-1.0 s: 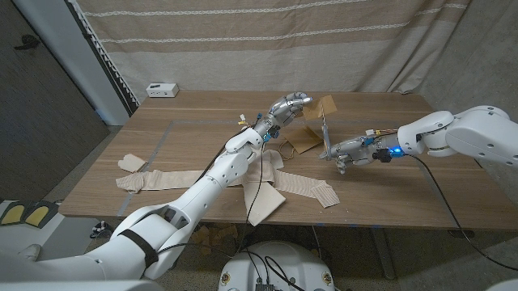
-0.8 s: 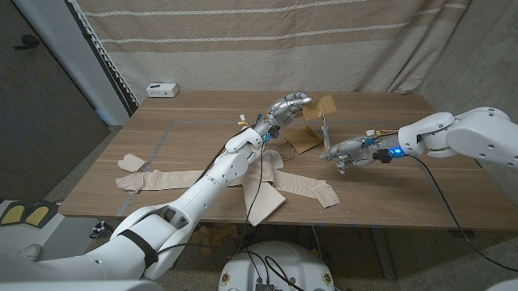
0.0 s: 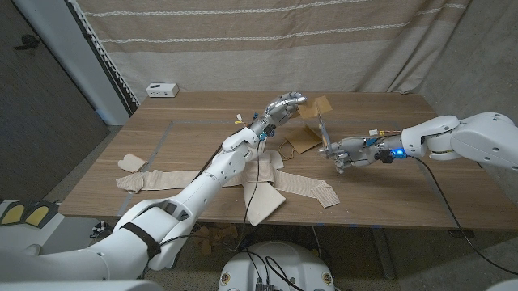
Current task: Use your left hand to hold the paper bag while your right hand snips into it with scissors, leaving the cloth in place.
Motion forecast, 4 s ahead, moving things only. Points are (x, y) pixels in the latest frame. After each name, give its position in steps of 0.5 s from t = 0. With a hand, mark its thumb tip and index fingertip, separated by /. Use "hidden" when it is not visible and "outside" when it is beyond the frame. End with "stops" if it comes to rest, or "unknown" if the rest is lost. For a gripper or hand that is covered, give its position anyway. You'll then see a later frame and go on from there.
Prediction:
brown paper bag piece: (315, 107) (311, 106) (308, 105) (305, 103) (302, 100) (299, 99) (294, 99) (281, 113) (266, 135)
grey-handled scissors: (324, 133) (322, 131) (320, 129) (319, 127) (319, 125) (319, 125) (317, 124) (315, 122) (313, 120)
left robot hand: (299, 106)/(306, 99) (295, 105)/(302, 98) (291, 104)/(298, 97) (288, 102)/(294, 94) (284, 100)/(290, 91) (282, 99)/(287, 91) (277, 98)/(282, 89) (274, 98)/(283, 87) (274, 99)/(288, 86)
right robot hand: (325, 144)/(319, 151) (324, 140)/(317, 145) (322, 136)/(314, 139) (322, 134)/(314, 136) (323, 133)/(314, 134) (323, 133)/(314, 134) (321, 132)/(312, 135) stops

